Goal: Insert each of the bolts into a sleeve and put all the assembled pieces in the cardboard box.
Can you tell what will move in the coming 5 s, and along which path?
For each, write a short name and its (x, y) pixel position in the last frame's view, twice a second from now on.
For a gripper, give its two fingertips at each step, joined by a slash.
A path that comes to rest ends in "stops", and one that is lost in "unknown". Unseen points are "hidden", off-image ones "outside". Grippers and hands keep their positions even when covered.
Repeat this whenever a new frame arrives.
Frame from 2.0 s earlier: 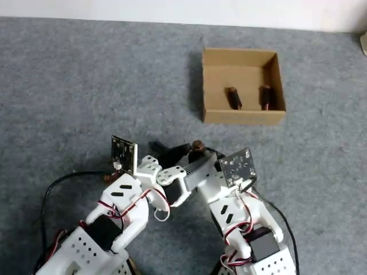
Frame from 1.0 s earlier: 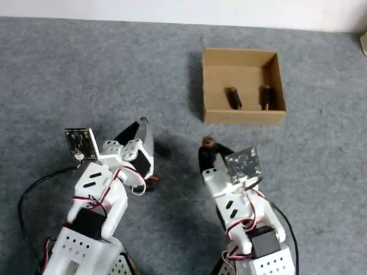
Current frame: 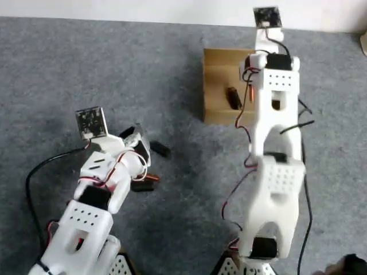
copper bolt: (252, 87) (250, 92) (248, 95) stops
left gripper: (134, 127)/(139, 124) (134, 128)/(139, 125) (134, 128)/(139, 125) (134, 128)/(139, 125) (123, 123)/(129, 121) (88, 150)/(96, 152) (99, 156)/(108, 155) (110, 162)/(120, 159) (121, 168)/(132, 162) (119, 175)/(129, 164) (121, 176)/(131, 166)
right gripper: (248, 82)/(257, 81) (244, 88)/(257, 88) (246, 85)/(261, 85) (252, 75)/(268, 75) (282, 69)/(304, 68) (237, 154)/(258, 148) (229, 163)/(249, 156) (221, 172)/(240, 165) (213, 182)/(231, 174) stops

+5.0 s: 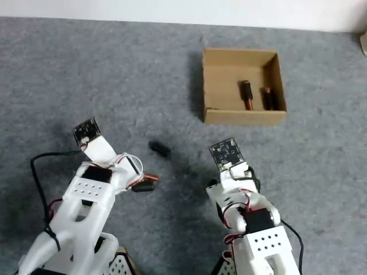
copper bolt: (138, 174) (138, 173) (138, 172) (138, 173) (138, 172) (135, 175) (117, 162) (99, 150) (80, 141) (57, 144) (34, 147)
black sleeve: (142, 186) (143, 186) (143, 186) (143, 186) (142, 191) (138, 209) (136, 213) (134, 217) (133, 220) hidden hidden
copper bolt: (123, 179) hidden hidden (123, 180) (123, 187) (116, 191) stops
left gripper: (121, 176)/(131, 166) (122, 176)/(130, 166) (122, 176)/(130, 166) (123, 177)/(131, 166) (126, 176)/(134, 166) (128, 173)/(135, 167) (111, 161)/(118, 155) (93, 148)/(101, 144) (75, 139)/(83, 135) (53, 142)/(62, 137) (30, 145)/(40, 140)
right gripper: (212, 180)/(231, 173) (212, 180)/(231, 173) (212, 180)/(231, 173) (212, 180)/(231, 173) (212, 180)/(231, 173) (212, 180)/(231, 173) (200, 183)/(223, 169) (189, 186)/(215, 165) (176, 191)/(204, 164) (160, 204)/(182, 175) (143, 218)/(160, 186)

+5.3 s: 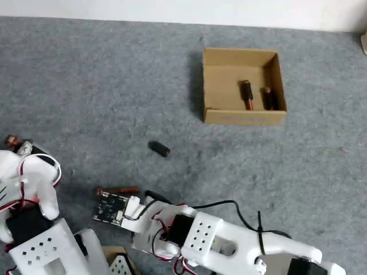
copper bolt: (21, 148) (14, 152) (8, 155) (5, 158) hidden hidden hidden hidden hidden hidden hidden
left gripper: (17, 147)/(28, 142) (11, 151)/(20, 144) (5, 154)/(13, 147) (1, 156)/(8, 149) (0, 158)/(4, 151) (0, 159)/(2, 152) (0, 161)/(1, 154) (0, 162)/(1, 155) (0, 162)/(1, 155) (0, 162)/(2, 155) (0, 159)/(5, 152)
right gripper: (134, 226)/(146, 193) (132, 225)/(146, 190) (131, 224)/(146, 187) (127, 222)/(145, 185) (122, 220)/(141, 184) (119, 219)/(139, 185) (126, 226)/(140, 194) (129, 227)/(140, 201) (130, 226)/(139, 208) (131, 225)/(136, 214) (142, 180)/(153, 172)

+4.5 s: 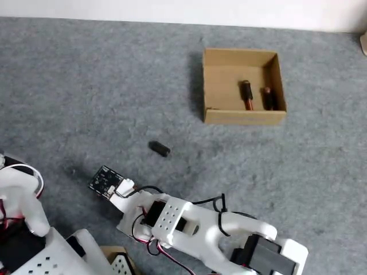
copper bolt: hidden hidden (102, 117) (131, 116) (159, 115) (166, 117) (176, 134) (181, 137) (186, 141) (195, 137) (216, 108)
black sleeve: hidden hidden (172, 171) (173, 164) (175, 156) (177, 155) (185, 151) (188, 150) (190, 149) (196, 142) (216, 113)
left gripper: (0, 162)/(2, 155) (0, 159)/(5, 152) (100, 119)/(110, 115) (129, 117)/(138, 114) (158, 115)/(167, 112) (165, 117)/(175, 115) (175, 135)/(185, 132) (170, 137)/(180, 135) (164, 140)/(174, 138) (153, 139)/(162, 137) (115, 123)/(122, 120)
right gripper: (131, 225)/(136, 214) (142, 180)/(153, 172) (164, 170)/(175, 161) (165, 163)/(175, 154) (166, 157)/(176, 147) (170, 155)/(180, 145) (181, 151)/(192, 143) (182, 148)/(193, 141) (182, 146)/(195, 140) (187, 139)/(201, 133) (208, 110)/(223, 106)

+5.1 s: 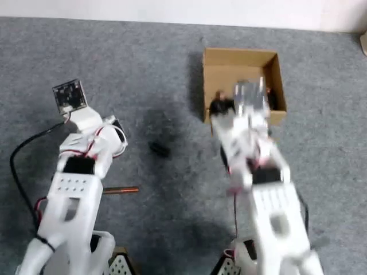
copper bolt: (221, 102) (235, 96) hidden hidden hidden (241, 96) stops
black sleeve: (220, 107) hidden hidden hidden hidden (241, 95) stops
left gripper: (108, 120)/(114, 116) (109, 119)/(115, 115) (109, 119)/(115, 115) (109, 119)/(115, 115) (109, 118)/(115, 115) (97, 114)/(103, 110) (87, 111)/(92, 107) stops
right gripper: (213, 104)/(227, 100) (231, 92)/(241, 91) (234, 94)/(248, 92) (232, 86)/(247, 84) (207, 82)/(224, 77) (163, 120)/(180, 107) (156, 159)/(170, 143) (156, 163)/(168, 147) (155, 158)/(166, 144) (154, 154)/(164, 142) (155, 151)/(163, 140)

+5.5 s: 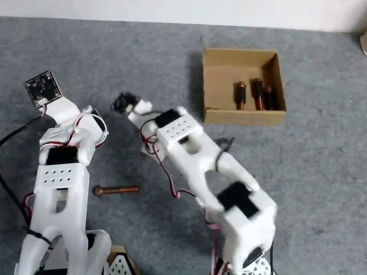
copper bolt: (116, 191) (116, 191) (116, 191) (116, 191) (116, 191) hidden hidden hidden (112, 188) (118, 150) (127, 102)
left gripper: (85, 111)/(91, 107) (94, 145)/(103, 138) (104, 178)/(116, 168) (112, 194)/(124, 181) (116, 195)/(125, 183) (121, 196)/(129, 186) (120, 195)/(126, 187) (116, 195)/(122, 188) (111, 194)/(118, 188) (118, 158)/(126, 154) (127, 113)/(136, 112)
right gripper: (155, 147)/(162, 138) (180, 157)/(189, 149) (206, 166)/(215, 159) (214, 171)/(224, 165) (214, 171)/(224, 165) (214, 174)/(224, 167) (214, 175)/(223, 169) (214, 176)/(223, 170) (213, 177)/(223, 171) (213, 176)/(224, 168) (213, 173)/(226, 165)

